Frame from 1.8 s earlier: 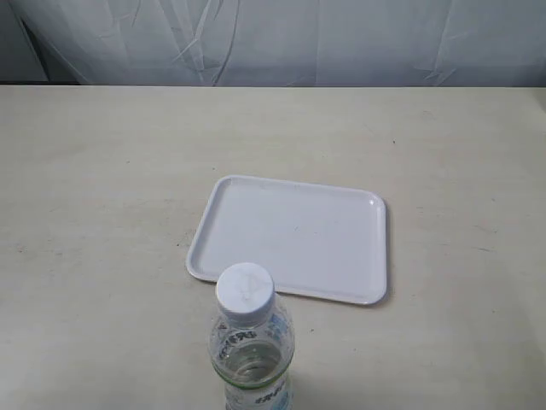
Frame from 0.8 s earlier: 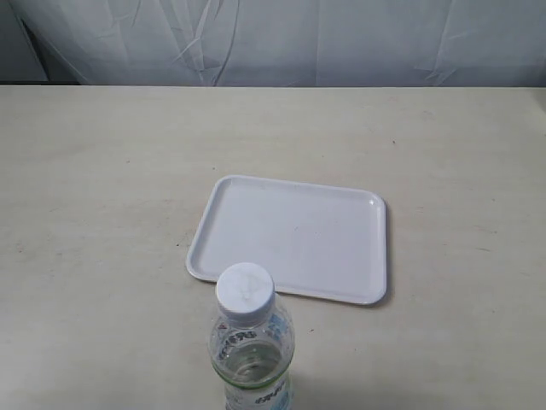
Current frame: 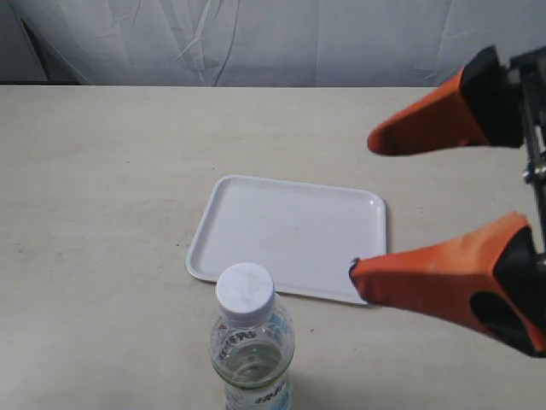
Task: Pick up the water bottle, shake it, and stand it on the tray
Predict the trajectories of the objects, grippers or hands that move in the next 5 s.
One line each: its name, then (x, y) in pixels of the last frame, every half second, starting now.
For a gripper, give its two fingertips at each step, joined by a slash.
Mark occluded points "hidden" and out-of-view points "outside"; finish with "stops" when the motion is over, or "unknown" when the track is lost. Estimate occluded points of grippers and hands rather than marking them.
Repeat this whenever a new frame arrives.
clear water bottle with white cap: (253, 360) (253, 360) (253, 360) (253, 360) (253, 360) (253, 360) (248, 366) (242, 333) (274, 255) (305, 178) (286, 175)
black gripper with orange fingers: (351, 273)/(369, 142) (323, 334)/(336, 217) (292, 323)/(305, 222) (259, 359)/(278, 275) (226, 395)/(251, 327) (210, 408)/(235, 363) (200, 408)/(227, 362) (192, 346)/(225, 303) (221, 253)/(258, 224) (249, 161)/(290, 145) (230, 162)/(273, 143)

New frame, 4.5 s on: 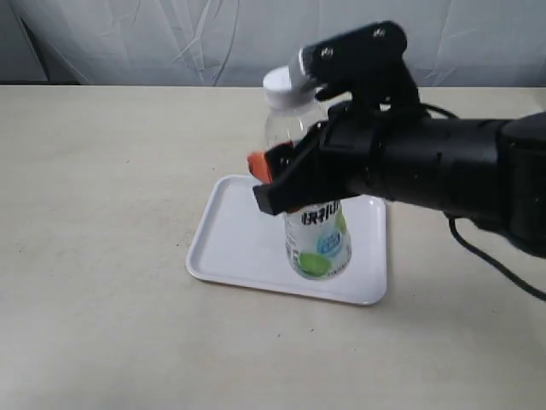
clear water bottle with white cap: (305, 178) (286, 175) (267, 173) (251, 170) (250, 166) (249, 161) (262, 158) (279, 154) (287, 166) (285, 175) (285, 176)
black gripper with orange fingers: (249, 161)/(290, 145) (230, 162)/(273, 143) (211, 164)/(257, 141) (195, 164)/(242, 138) (191, 155)/(238, 131) (186, 147)/(235, 124) (206, 137)/(255, 120) (233, 127)/(280, 117) (249, 139)/(296, 133) (242, 145)/(304, 139) (236, 101)/(306, 97)

